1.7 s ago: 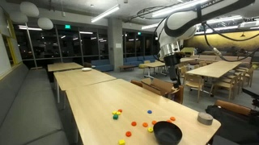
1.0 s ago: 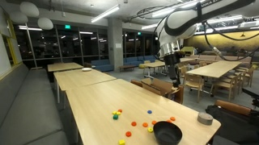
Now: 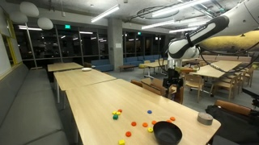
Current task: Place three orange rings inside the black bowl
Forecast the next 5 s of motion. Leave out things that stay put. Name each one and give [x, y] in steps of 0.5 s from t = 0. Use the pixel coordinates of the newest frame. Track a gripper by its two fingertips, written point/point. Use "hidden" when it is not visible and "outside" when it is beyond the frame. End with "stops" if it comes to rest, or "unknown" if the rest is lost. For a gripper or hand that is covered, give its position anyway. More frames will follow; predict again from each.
gripper: [178, 93]/[168, 94] [176, 105]/[165, 104] [177, 109]/[166, 108] [185, 115]/[172, 114] [183, 118]/[170, 116] [181, 118]/[169, 115] [182, 119]/[170, 117] stops

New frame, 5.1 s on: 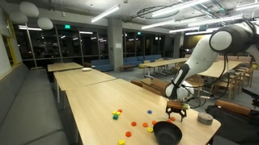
orange ring: [173, 119] [173, 119] [171, 115] [169, 112] [170, 114] [173, 123] [174, 129] [172, 130] [172, 134] [171, 138] [171, 140]
gripper: [182, 121]/[170, 118] [176, 120]/[171, 118] [176, 119]/[170, 118] [172, 113]/[167, 112] [173, 114]/[168, 113] [178, 123]/[171, 122] [178, 130]/[171, 130] [174, 128]/[168, 129] [173, 123]/[160, 122] [174, 111]/[162, 109] [180, 111]/[168, 108]

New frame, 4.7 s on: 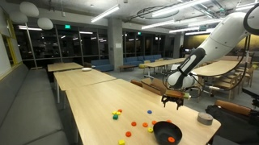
gripper: [177, 109]/[165, 107] [182, 113]/[170, 110] [182, 115]/[170, 112] [181, 120]/[169, 117] [177, 121]/[165, 119] [173, 120]/[162, 118] [174, 120]/[162, 118] [175, 121]/[163, 119] [176, 122]/[164, 120] [176, 123]/[164, 120] [172, 123]/[167, 122]

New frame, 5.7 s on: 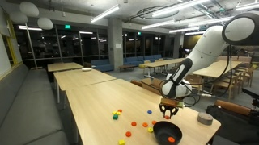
orange ring: [167, 117] [166, 120] [164, 125] [163, 138] stops
gripper: [170, 118]/[165, 117] [167, 117]/[162, 116] [168, 124]/[162, 123] [172, 127]/[161, 127] [169, 121]/[155, 121] [163, 118]/[152, 121] [157, 120]/[148, 123] [154, 119]/[145, 123] [153, 120]/[145, 123] [152, 123]/[144, 127] [151, 121]/[143, 126]

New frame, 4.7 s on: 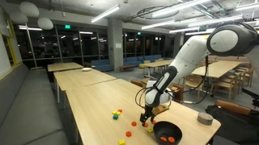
gripper: [151, 122]/[144, 126] [150, 121]/[143, 126] [150, 121]/[143, 126] [149, 122]/[142, 128] [148, 123]/[141, 128] [147, 123]/[140, 128] [148, 123]/[141, 129] [148, 124]/[141, 129] [148, 123]/[141, 128] [148, 123]/[141, 128] [146, 124]/[142, 127]

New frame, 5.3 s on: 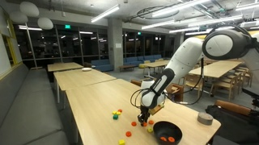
orange ring: [144, 124] [146, 117] [154, 111] [162, 116] [168, 121] [167, 128] [166, 134] stops
gripper: [145, 123]/[142, 125] [147, 116]/[144, 118] [154, 109]/[151, 112] [166, 113]/[163, 117] [169, 121]/[165, 123] [172, 122]/[165, 123] [174, 119]/[163, 122] [167, 117]/[156, 119] [162, 119]/[151, 122] [157, 120]/[148, 123] [156, 119]/[147, 122]

